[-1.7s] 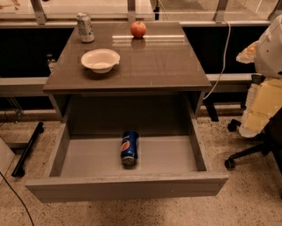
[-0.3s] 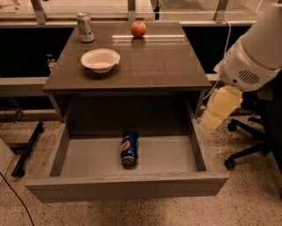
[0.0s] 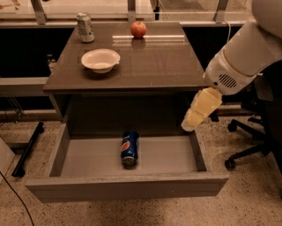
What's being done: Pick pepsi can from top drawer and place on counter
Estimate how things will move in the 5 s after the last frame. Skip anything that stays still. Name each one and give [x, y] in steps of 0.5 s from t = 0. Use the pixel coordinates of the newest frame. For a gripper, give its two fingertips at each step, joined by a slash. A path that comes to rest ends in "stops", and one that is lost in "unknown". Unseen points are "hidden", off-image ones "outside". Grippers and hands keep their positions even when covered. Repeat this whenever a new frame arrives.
robot gripper with yellow fingers: [186, 128]/[204, 78] [181, 126]/[201, 78] [171, 127]/[193, 84] [158, 130]/[183, 92] [145, 132]/[172, 100] [137, 133]/[167, 108] [129, 133]/[164, 113] [129, 133]/[167, 117] [126, 136]/[168, 124] [123, 139]/[165, 132] [119, 138]/[162, 138]

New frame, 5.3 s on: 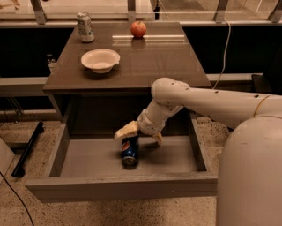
blue pepsi can: [130, 148] [134, 147] [136, 143] [138, 139] [148, 136] [160, 122] [170, 105] [169, 88] [169, 74] [161, 63] [151, 49]
robot gripper with yellow fingers: [116, 137]/[160, 143] [125, 140]/[155, 143] [126, 138]/[148, 140] [129, 134]/[148, 137] [138, 130]/[154, 132] [148, 119]/[161, 116] [158, 103]/[167, 98] [156, 87]/[166, 81] [156, 74]/[166, 68] [149, 62]/[158, 57] [139, 48]/[148, 43]

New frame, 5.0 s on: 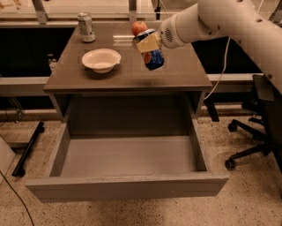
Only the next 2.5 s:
blue pepsi can: [151, 49] [143, 47] [141, 46] [140, 48] [141, 52] [141, 54]
robot gripper with yellow fingers: [139, 48]/[148, 43] [132, 44]/[140, 40] [131, 43]/[137, 39] [131, 44]/[136, 40] [130, 47]/[136, 41] [128, 49]/[136, 41]

